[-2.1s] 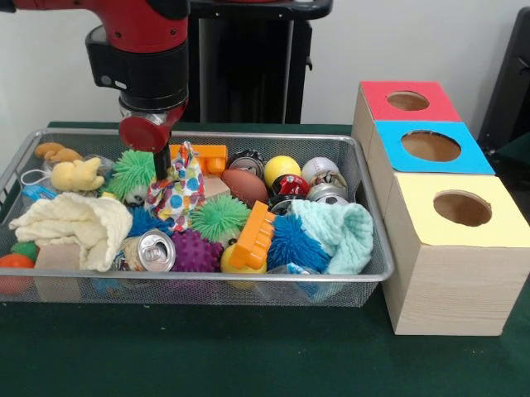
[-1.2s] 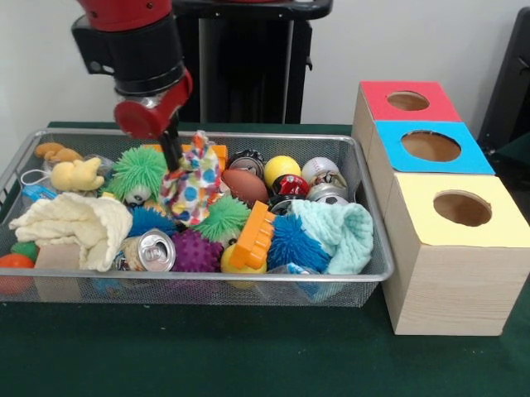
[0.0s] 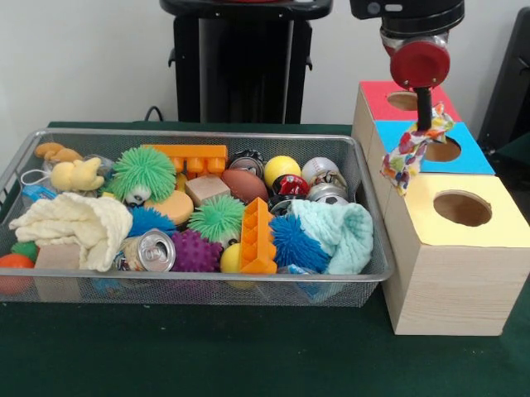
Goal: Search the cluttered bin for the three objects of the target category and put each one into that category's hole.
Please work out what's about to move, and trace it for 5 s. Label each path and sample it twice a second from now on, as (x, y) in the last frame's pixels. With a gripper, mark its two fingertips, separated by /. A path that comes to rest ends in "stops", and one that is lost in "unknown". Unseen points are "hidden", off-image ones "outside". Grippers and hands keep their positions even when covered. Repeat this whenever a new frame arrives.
colorful polka-dot cloth: (412, 150) (403, 163) (447, 174) (493, 171) (472, 172) (437, 183) (430, 205) (424, 209) (430, 207) (441, 205) (453, 214)
robot gripper: (424, 130)/(426, 125) (413, 147)/(417, 142) (456, 149)/(459, 143) (507, 138)/(508, 133) (483, 146)/(488, 141) (446, 157)/(452, 152) (439, 188)/(447, 182) (439, 201)/(446, 196) (446, 206)/(453, 200) (446, 216)/(455, 211) (449, 236)/(457, 231)

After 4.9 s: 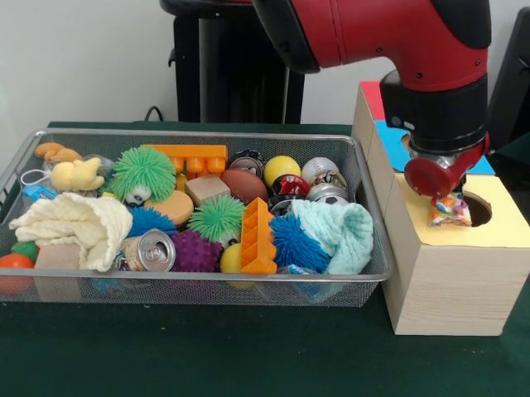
colorful polka-dot cloth: (450, 212) (459, 219) stops
robot gripper: (446, 232)/(455, 227) (455, 246)/(462, 240) (458, 248)/(466, 242) (458, 248)/(465, 242) (455, 248)/(462, 242) (449, 246)/(456, 241) (447, 246)/(455, 241) (443, 247)/(451, 241) stops

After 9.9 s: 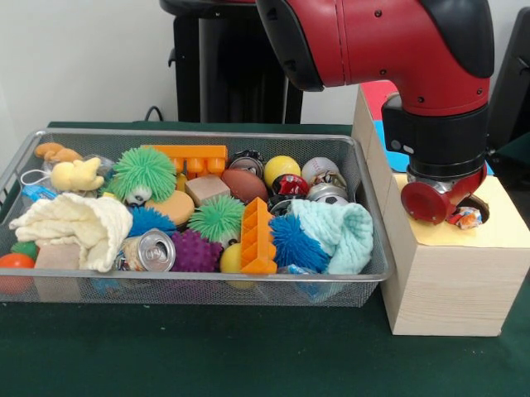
robot gripper: (443, 247)/(451, 241) (443, 247)/(451, 241) (443, 247)/(451, 241) (443, 247)/(451, 241) (443, 247)/(451, 241) (443, 247)/(451, 241) (443, 247)/(451, 241) (442, 248)/(452, 241) (442, 243)/(453, 236) (441, 235)/(452, 227) (440, 231)/(451, 223)

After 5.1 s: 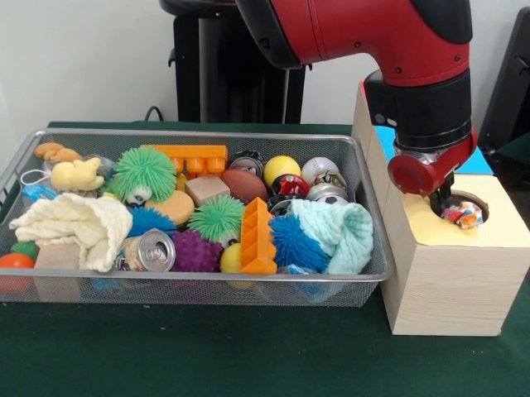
robot gripper: (440, 230)/(450, 222) (440, 227)/(450, 220) (440, 227)/(450, 219) (439, 225)/(449, 218) (436, 205)/(446, 198) (430, 193)/(439, 186) (430, 193)/(439, 186) (428, 194)/(437, 188) (424, 201)/(434, 194) (425, 204)/(435, 198) (427, 205)/(438, 198)

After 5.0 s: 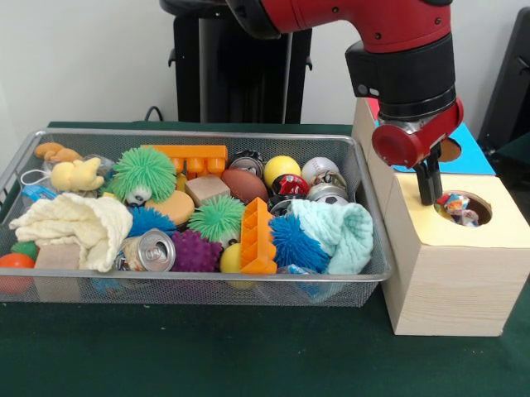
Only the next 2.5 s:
colorful polka-dot cloth: (456, 211) (459, 212) (462, 212) (466, 219) (468, 223) (463, 218)
robot gripper: (427, 205)/(438, 198) (431, 207)/(441, 199) (437, 208)/(448, 200) (465, 218)/(474, 210) (472, 223)/(481, 215) (458, 217)/(467, 209)

